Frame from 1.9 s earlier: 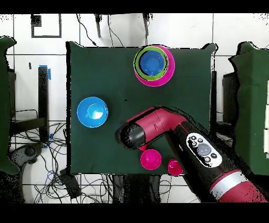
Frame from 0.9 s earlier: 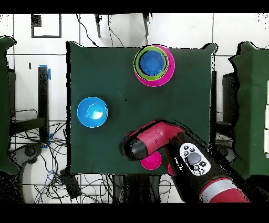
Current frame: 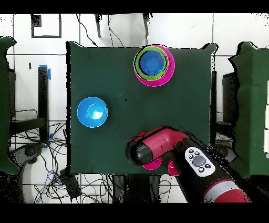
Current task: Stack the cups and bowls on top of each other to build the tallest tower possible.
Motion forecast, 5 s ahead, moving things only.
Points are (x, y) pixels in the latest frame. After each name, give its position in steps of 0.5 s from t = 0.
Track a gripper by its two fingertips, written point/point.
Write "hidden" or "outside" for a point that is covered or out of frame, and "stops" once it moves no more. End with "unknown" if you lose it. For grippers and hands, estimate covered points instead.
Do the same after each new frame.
red cup: (140, 140) (141, 140) (141, 140) (141, 140) (141, 139) (142, 140) (144, 139) (145, 136) (144, 135) hidden hidden
gripper: (135, 141)/(142, 137) (134, 149)/(141, 145) (133, 150)/(140, 146) (132, 149)/(139, 145) (131, 148)/(138, 144) (135, 148)/(139, 146) (140, 145)/(140, 145) (141, 142)/(141, 142) (144, 134)/(144, 134) (138, 129)/(138, 129) (132, 128)/(137, 127)

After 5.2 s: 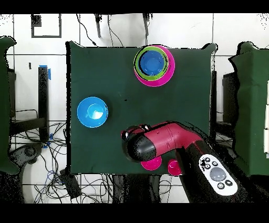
gripper: (131, 130)/(139, 127) (133, 133)/(141, 130) (134, 136)/(141, 132) (133, 141)/(140, 137) (133, 144)/(140, 139) (136, 146)/(142, 141) (140, 143)/(146, 139) (138, 136)/(144, 131) (139, 135)/(145, 130) (139, 135)/(145, 130) (141, 134)/(147, 129)

